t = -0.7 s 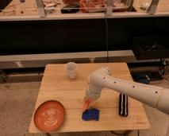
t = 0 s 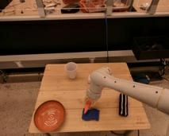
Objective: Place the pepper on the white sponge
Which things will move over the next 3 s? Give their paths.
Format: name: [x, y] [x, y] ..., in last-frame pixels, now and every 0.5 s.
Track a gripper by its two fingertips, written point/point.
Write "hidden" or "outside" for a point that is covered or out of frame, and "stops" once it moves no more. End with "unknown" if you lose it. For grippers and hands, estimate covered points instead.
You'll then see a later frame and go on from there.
robot gripper: [85, 106]/[91, 107] [85, 106]/[91, 107] [86, 106]/[91, 108] [86, 106]/[91, 108] [85, 106]/[92, 108] [84, 105]/[93, 108] [83, 105]/[95, 108]

